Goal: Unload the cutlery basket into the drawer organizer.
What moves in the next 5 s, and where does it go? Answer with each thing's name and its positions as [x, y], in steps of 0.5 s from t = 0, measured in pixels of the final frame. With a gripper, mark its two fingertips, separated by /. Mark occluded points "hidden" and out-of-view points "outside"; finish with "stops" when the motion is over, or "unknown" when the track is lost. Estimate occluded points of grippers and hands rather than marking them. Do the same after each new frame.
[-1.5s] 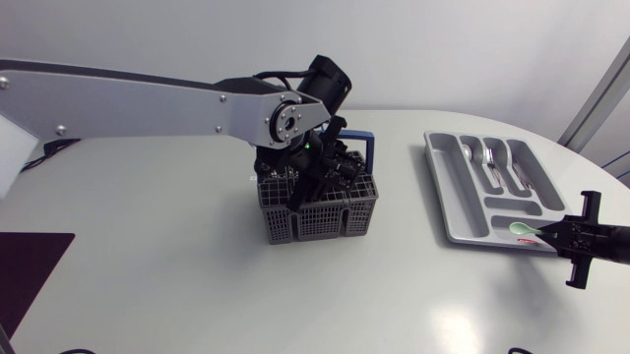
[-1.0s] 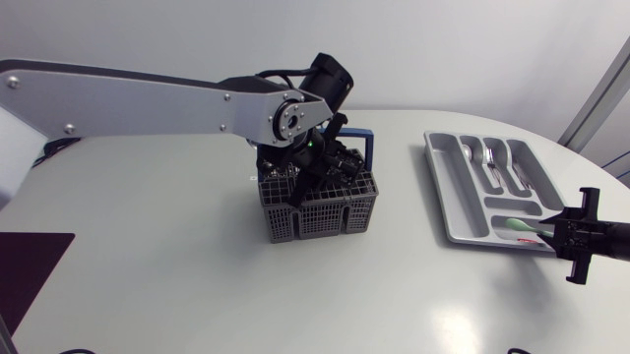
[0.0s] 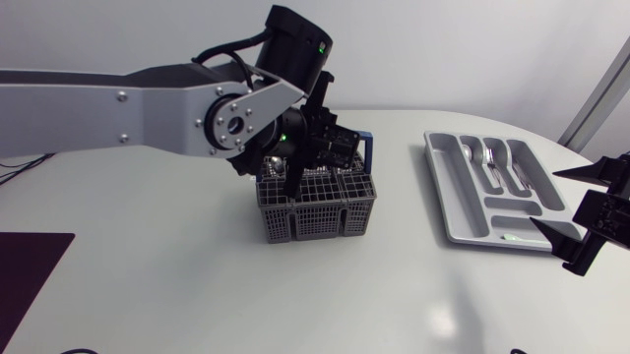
metal teaspoon: hidden hidden [373, 181] [378, 185] [382, 188] [378, 192] [404, 201] [476, 218] [529, 220] [536, 222] [530, 228]
robot's left gripper: [332, 148]/[330, 153] [337, 135]/[337, 142] [358, 149]/[361, 154] [366, 166]/[370, 168] [367, 176]/[372, 179] [357, 174]/[364, 177] [323, 139]/[356, 145] [287, 135]/[321, 145] [275, 139]/[308, 154] [263, 157]/[294, 176] [261, 173]/[290, 201]
robot's right gripper: [527, 221]/[552, 175] [463, 220]/[496, 171] [411, 213]/[445, 169] [385, 207]/[409, 178] [371, 196]/[385, 179] [372, 189]/[374, 187] [388, 200]/[388, 200] [469, 220]/[470, 220] [525, 217]/[525, 216] [523, 231]/[523, 231] [520, 232]/[520, 227]

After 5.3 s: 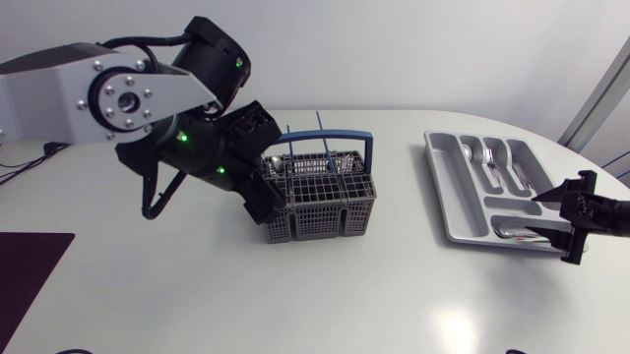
grey cutlery basket with blue handle: [316, 194] [316, 194] [316, 194] [316, 194] [315, 194] [313, 203] [312, 215] [315, 214] stops
blue straw: [292, 165] [292, 165] [292, 165] [292, 165] [293, 165] [300, 169] [312, 175] [320, 175] [327, 175] [336, 178] [341, 179]
blue straw: [329, 157] [329, 157] [329, 157] [329, 157] [329, 157] [331, 167] [336, 182] [338, 184] [340, 186] [337, 188] [336, 189]
robot's left gripper: [259, 183]/[285, 217] [247, 215]/[266, 255] [252, 224]/[262, 248] [262, 236]/[265, 242] [268, 241]/[270, 245] [246, 216]/[249, 220] [247, 192]/[249, 195] [245, 184]/[247, 187] [258, 168]/[260, 170] [254, 150]/[257, 152] [241, 145]/[244, 150]
robot's right gripper: [523, 231]/[529, 203] [462, 192]/[479, 159] [398, 173]/[411, 158] [382, 144]/[383, 142] [366, 136]/[366, 136] [356, 161]/[356, 161] [347, 195]/[347, 195] [389, 181]/[389, 181] [369, 217]/[369, 217] stops

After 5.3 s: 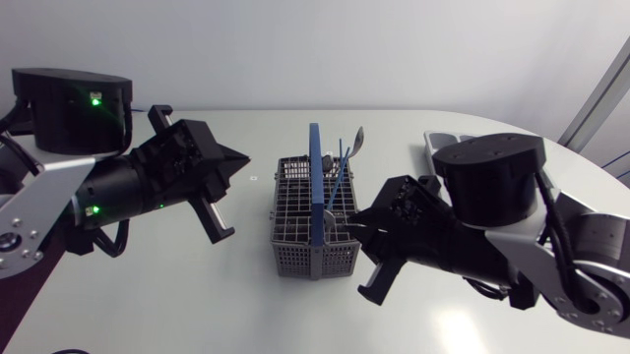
grey cutlery basket with blue handle: [316, 211] [316, 211] [316, 211] [299, 212] [295, 212] [295, 212] [295, 212] [295, 212] [295, 212] [297, 212] [302, 212]
blue straw: [336, 189] [336, 189] [336, 189] [319, 193] stops
robot's left gripper: [249, 167]/[252, 172] [272, 198]/[273, 205] [322, 201]/[321, 209] [316, 192]/[315, 201] [331, 157]/[333, 164] [322, 154]/[325, 159] [322, 154]/[325, 159] [312, 149]/[316, 154] [277, 144]/[281, 149] [255, 145]/[259, 151] [251, 147]/[255, 152]
robot's right gripper: [346, 230]/[352, 221] [357, 230]/[367, 216] [381, 240]/[388, 232] [341, 247]/[341, 247] [362, 220]/[368, 212] [377, 224]/[397, 202] [384, 221]/[406, 199] [385, 219]/[407, 197] [351, 192]/[374, 171] [315, 187]/[336, 172] [314, 184]/[322, 178]

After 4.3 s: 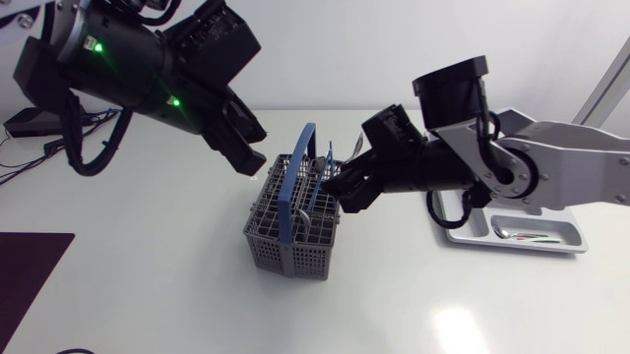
grey cutlery basket with blue handle: [295, 212] [300, 212] [304, 212] [318, 212] [333, 215] [336, 215] [336, 215] [336, 215] [338, 216] [343, 217] [358, 217]
blue straw: [332, 182] hidden hidden hidden hidden [380, 196] [380, 196] [380, 196] [382, 197] [386, 198] [400, 199]
blue straw: [315, 194] [316, 194] [316, 194] [324, 196] [336, 198] [340, 200] [342, 201] [342, 201] [343, 201] [346, 201] [357, 200]
robot's left gripper: [262, 144]/[266, 149] [252, 146]/[256, 151] [251, 147]/[255, 153] [253, 149]/[257, 155] [259, 153]/[263, 158] [262, 154]/[266, 160] [264, 155]/[267, 160] [264, 155]/[268, 160] [264, 155]/[268, 160] [265, 158]/[269, 164] [275, 186]/[278, 193]
robot's right gripper: [320, 188]/[342, 171] [316, 182]/[329, 172] [312, 185]/[314, 184] [318, 183]/[318, 182] [335, 188]/[336, 188] [339, 192]/[351, 183] [355, 184]/[370, 173] [350, 163]/[366, 153] [344, 167]/[352, 162] [346, 164]/[347, 163] [358, 165]/[358, 165]

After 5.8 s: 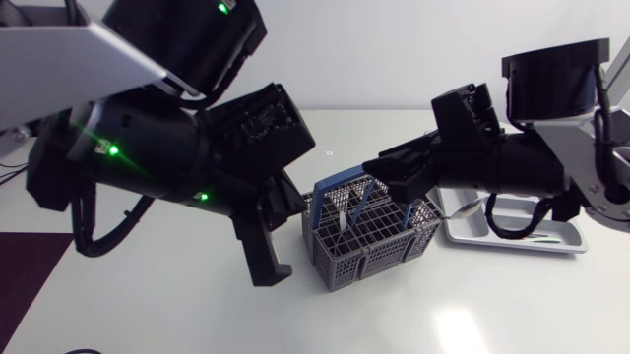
blue straw: [411, 205] [411, 205] hidden [413, 201] [434, 190] [470, 173] [505, 156] [502, 165] [474, 182] [461, 194] [459, 208]
robot's left gripper: [302, 216]/[305, 223] [340, 222]/[343, 230] [377, 247]/[379, 255] [379, 245]/[382, 253] [378, 247]/[380, 254] [371, 250]/[373, 257] [366, 252]/[368, 259] [364, 254]/[366, 261] [361, 255]/[363, 263] [353, 261]/[355, 268] [346, 259]/[348, 266]
robot's right gripper: [362, 168]/[379, 158] [418, 159]/[444, 142] [414, 200]/[430, 182] [403, 199]/[408, 193] [410, 189]/[410, 189] [454, 127]/[455, 127] [537, 95]/[538, 95] [506, 141]/[506, 141] [476, 160]/[476, 160] [459, 163]/[461, 163] [453, 163]/[469, 163]

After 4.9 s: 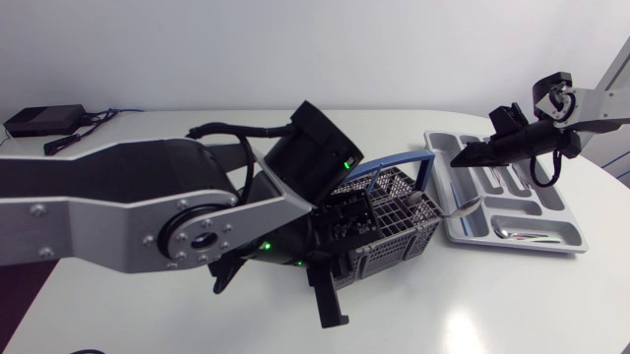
grey cutlery basket with blue handle: [371, 220] [371, 220] [371, 220] [371, 221] [371, 221] [375, 222] [392, 228] [407, 230] [408, 229] [408, 231] [403, 229]
blue straw: [363, 202] [363, 202] [363, 202] [363, 202] [363, 202] [367, 203] [383, 206] [397, 207] [429, 181] [482, 146] [533, 134]
robot's left gripper: [349, 258]/[351, 266] [343, 261]/[344, 268] [335, 258]/[336, 264] [334, 255]/[336, 261] [335, 255]/[336, 261] [335, 254]/[337, 261] [338, 253]/[340, 260] [341, 250]/[343, 256] [347, 248]/[349, 254] [342, 240]/[344, 246] [329, 230]/[331, 236]
robot's right gripper: [450, 166]/[464, 166] [475, 142]/[497, 138] [419, 184]/[441, 171] [376, 195]/[399, 181] [360, 202]/[379, 190] [361, 196]/[364, 194] [379, 202]/[380, 201] [396, 198]/[397, 198] [417, 158]/[418, 158] [487, 133]/[487, 133] [528, 133]/[529, 132]

